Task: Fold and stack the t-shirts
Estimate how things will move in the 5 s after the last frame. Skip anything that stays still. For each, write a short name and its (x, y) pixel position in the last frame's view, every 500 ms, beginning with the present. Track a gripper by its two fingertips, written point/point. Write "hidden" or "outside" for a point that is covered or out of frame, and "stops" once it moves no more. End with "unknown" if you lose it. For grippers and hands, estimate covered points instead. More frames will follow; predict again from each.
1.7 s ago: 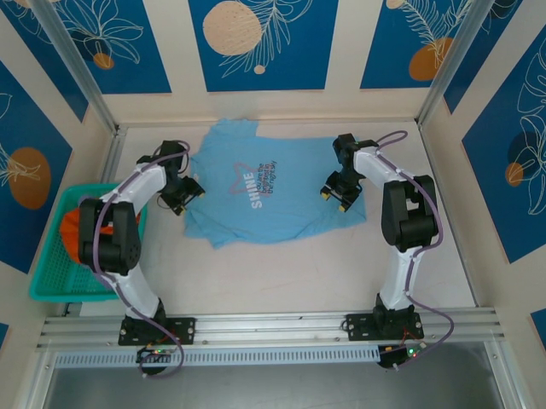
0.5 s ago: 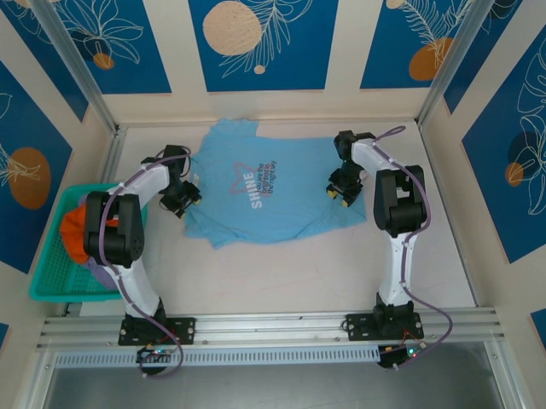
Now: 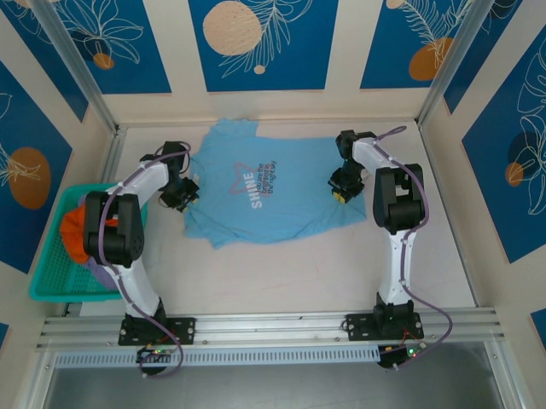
light blue t-shirt: (270, 185) (270, 185) (270, 185) (269, 186) (270, 185) (271, 180) (274, 174) (275, 172) (275, 172) (275, 174) (276, 177)
robot's left gripper: (187, 208)/(192, 203) (186, 210)/(193, 205) (190, 209)/(190, 209) (187, 220)/(187, 220) (182, 215)/(182, 215) (198, 170)/(198, 170) (204, 154)/(204, 154) (192, 156)/(207, 147) (181, 210)/(200, 196) (192, 207)/(206, 196) (186, 214)/(199, 207)
robot's right gripper: (340, 199)/(342, 201) (341, 201)/(342, 201) (342, 203)/(343, 203) (349, 220)/(349, 220) (365, 223)/(365, 223) (363, 197)/(364, 197) (368, 198)/(368, 198) (367, 192)/(374, 203) (351, 196)/(361, 208) (345, 212)/(354, 222) (348, 217)/(358, 228)

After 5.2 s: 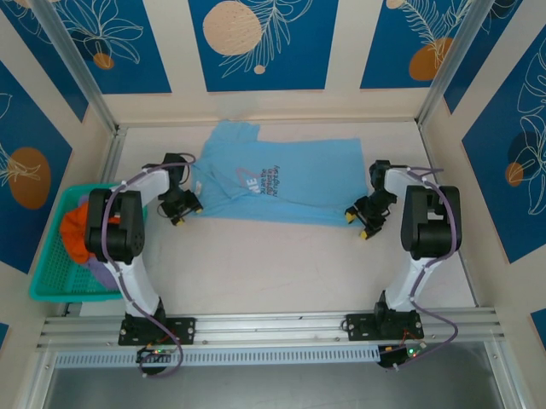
light blue t-shirt: (276, 178) (278, 185) (278, 185) (264, 195) (260, 197) stops
robot's left gripper: (183, 222)/(196, 214) (186, 202)/(201, 195) (207, 209)/(217, 206) (186, 221)/(197, 216) (181, 201)/(197, 192) (199, 225)/(212, 209) (207, 222)/(215, 210) (207, 224)/(216, 212) (209, 223)/(216, 214) (212, 225)/(216, 220) (217, 214)/(217, 214)
robot's right gripper: (351, 223)/(362, 236) (364, 210)/(373, 223) (360, 212)/(365, 218) (367, 213)/(377, 232) (347, 186)/(359, 202) (269, 192)/(285, 199) (269, 200)/(285, 206) (271, 202)/(287, 208) stops

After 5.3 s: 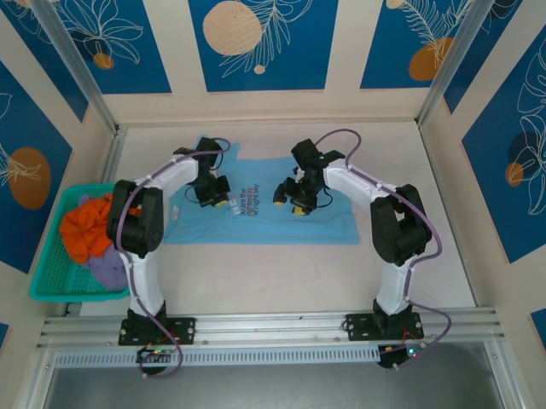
light blue t-shirt: (260, 197) (260, 197) (260, 197) (260, 197) (260, 197) (260, 197) (261, 201) (267, 215) (269, 220) stops
robot's left gripper: (224, 204)/(225, 204) (228, 189)/(239, 185) (220, 177)/(225, 175) (220, 203)/(220, 203) (234, 194)/(237, 192) (202, 195)/(209, 191) (192, 247)/(199, 244) (183, 263)/(193, 260) (180, 230)/(195, 224) (200, 142)/(218, 136) (210, 146)/(223, 141)
robot's right gripper: (278, 204)/(294, 211) (293, 202)/(308, 211) (309, 195)/(323, 206) (311, 195)/(324, 206) (314, 194)/(327, 205) (304, 217)/(318, 226) (307, 239)/(321, 247) (314, 261)/(328, 271) (319, 245)/(338, 258) (352, 176)/(369, 190) (366, 169)/(379, 182)

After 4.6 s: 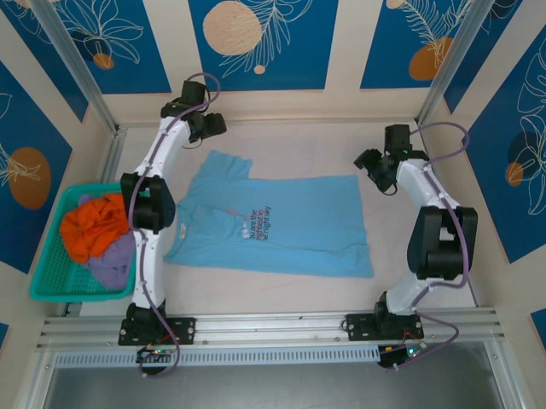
robot's left gripper: (201, 136)/(220, 130) (210, 149)/(223, 144) (209, 151)/(222, 147) (210, 152)/(217, 150) (212, 152)/(214, 151) (214, 151)/(214, 151) (214, 151)/(214, 151) (219, 151)/(219, 151) (219, 150)/(219, 150) (219, 141)/(219, 141) (212, 156)/(212, 156)
robot's right gripper: (360, 166)/(375, 181) (367, 168)/(380, 182) (366, 168)/(378, 182) (366, 164)/(376, 177) (362, 164)/(371, 174) (356, 165)/(363, 173) (353, 168)/(359, 174) (353, 172)/(356, 176) (355, 175)/(355, 175) stops

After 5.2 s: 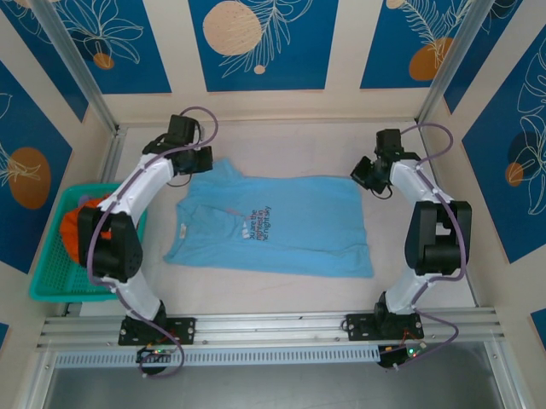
light blue t-shirt: (270, 222) (270, 229) (270, 237) (270, 237) (271, 236) (275, 233) (278, 231) stops
robot's left gripper: (207, 163)/(207, 163) (197, 188)/(197, 188) (188, 209)/(188, 209) (164, 208)/(179, 203) (201, 203)/(208, 201) (188, 205)/(196, 203) (202, 177)/(209, 175) (210, 194)/(215, 192) (211, 199)/(215, 197) stops
robot's right gripper: (357, 180)/(358, 180) (360, 194)/(360, 195) (367, 208)/(368, 209) (371, 209)/(380, 221) (328, 207)/(336, 213) (337, 198)/(345, 207) (294, 167)/(304, 175) (227, 187)/(235, 189) (227, 194)/(235, 195) (225, 198)/(232, 199) (226, 201)/(232, 202)

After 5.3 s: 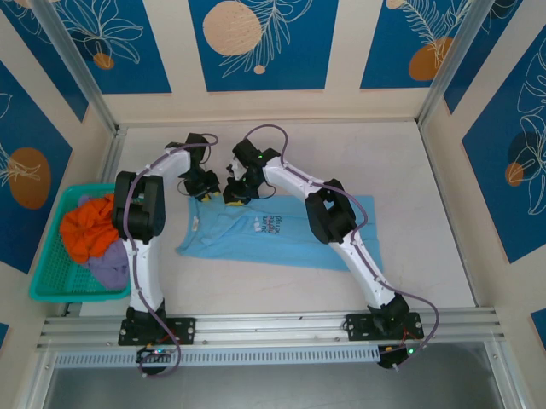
robot's left gripper: (210, 199)/(216, 196) (210, 199)/(216, 196) (210, 199)/(216, 196) (209, 199)/(216, 196) (209, 199)/(216, 196) (208, 198)/(216, 194) (207, 188)/(218, 184) (227, 227)/(232, 226) (221, 245)/(227, 244) (212, 212)/(222, 208) (218, 207)/(228, 202)
robot's right gripper: (226, 204)/(230, 204) (223, 204)/(231, 205) (228, 207)/(228, 207) (231, 211)/(232, 211) (245, 230)/(245, 230) (252, 240)/(260, 240) (254, 214)/(258, 215) (245, 207)/(247, 208) (248, 211)/(250, 212) (291, 202)/(299, 208) (323, 219)/(333, 227)

